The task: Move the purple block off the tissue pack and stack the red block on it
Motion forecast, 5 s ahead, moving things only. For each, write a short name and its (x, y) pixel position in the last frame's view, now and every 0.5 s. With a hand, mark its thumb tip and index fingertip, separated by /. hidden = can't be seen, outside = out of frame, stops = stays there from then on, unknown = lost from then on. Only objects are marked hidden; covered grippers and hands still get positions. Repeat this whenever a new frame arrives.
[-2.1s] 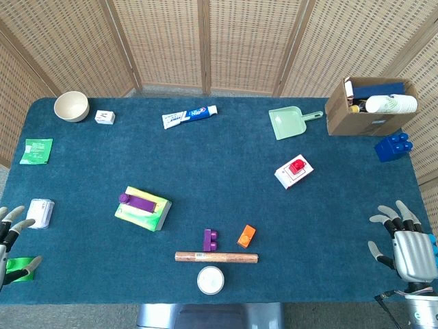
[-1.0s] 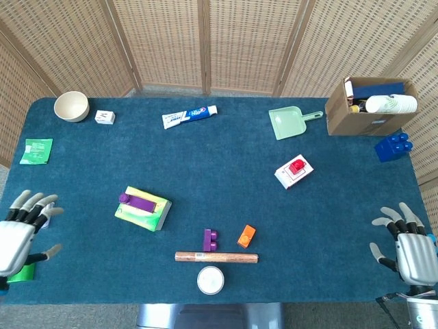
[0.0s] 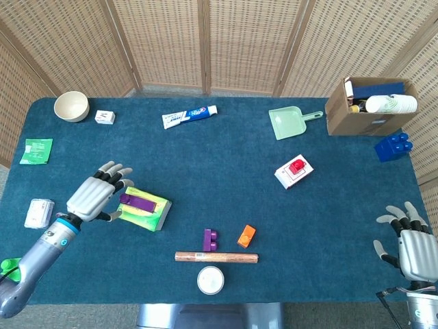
long purple block: (138, 202) (138, 202) (138, 202) (151, 195) (189, 194) (216, 195) (230, 197) (235, 197) stops
left robot hand: (120, 212)/(133, 184) (129, 212)/(139, 189) (132, 210)/(138, 195) (146, 202)/(153, 186) (183, 199)/(192, 186) (209, 199)/(220, 187) (223, 200)/(234, 189) (229, 200)/(242, 187) (231, 200)/(254, 177) (212, 195)/(236, 167) (146, 199)/(162, 170)
right robot hand: (375, 241)/(377, 220) (379, 242)/(381, 221) (381, 243)/(383, 221) (374, 241)/(376, 220) (375, 243)/(377, 221) (373, 246)/(375, 225) (378, 249)/(380, 227) (384, 251)/(387, 229) (387, 250)/(390, 228) (375, 238)/(375, 216) (347, 221)/(343, 196)

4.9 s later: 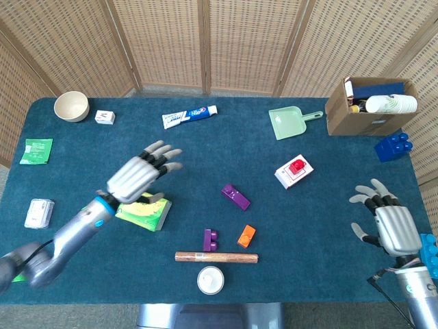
small red block: (297, 167) (297, 167) (297, 167) (297, 167) (297, 167) (297, 167) (297, 167) (297, 167) (294, 168) (288, 170) (272, 184)
left robot hand: (163, 195)/(181, 166) (94, 217)/(104, 188) (74, 229)/(82, 200) (78, 231)/(86, 202) (80, 232)/(87, 204) (81, 232)/(87, 204) (81, 232)/(88, 204) (79, 233)/(86, 205) stops
right robot hand: (353, 224)/(350, 200) (325, 209)/(318, 183) (305, 196)/(296, 171) (297, 184)/(286, 163) (296, 178)/(284, 160) (296, 175)/(283, 159) (298, 175)/(285, 161) (299, 175)/(287, 163) (298, 176)/(286, 164) (292, 179)/(280, 166) (274, 194)/(264, 181)

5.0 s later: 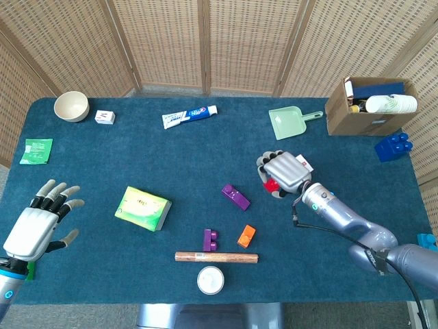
small red block: (272, 184) (252, 195) (235, 194) (235, 187) (234, 187) (233, 187) (232, 187) (230, 187) (231, 187) (234, 187) (235, 186)
left robot hand: (77, 231)/(84, 203) (75, 232)/(82, 204) (72, 234)/(78, 206) (72, 236)/(78, 208) (70, 236)/(76, 208) (69, 237)/(74, 208) (68, 237)/(74, 209) (67, 238)/(72, 210) stops
right robot hand: (274, 194)/(264, 181) (254, 204)/(244, 191) (238, 202)/(227, 191) (238, 195)/(228, 184) (237, 195)/(227, 184) (236, 195)/(226, 184) (235, 195)/(225, 184) (234, 195)/(224, 184) (234, 196)/(225, 185) (236, 196)/(226, 186) (238, 196)/(226, 183)

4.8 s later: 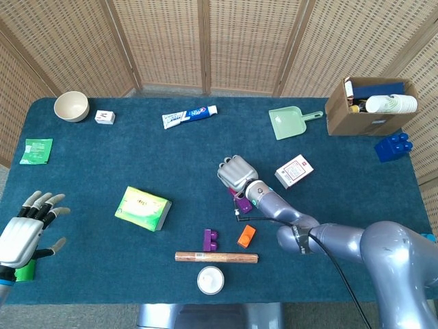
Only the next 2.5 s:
left robot hand: (65, 239)/(70, 211) (64, 239)/(70, 211) (62, 239)/(66, 210) (63, 244)/(67, 215) (65, 249)/(68, 220) (66, 254)/(70, 224)
right robot hand: (237, 196)/(227, 185) (240, 195)/(224, 179) (255, 187)/(242, 167) (301, 195)/(293, 177) (343, 206)/(339, 189) (360, 221)/(358, 205)

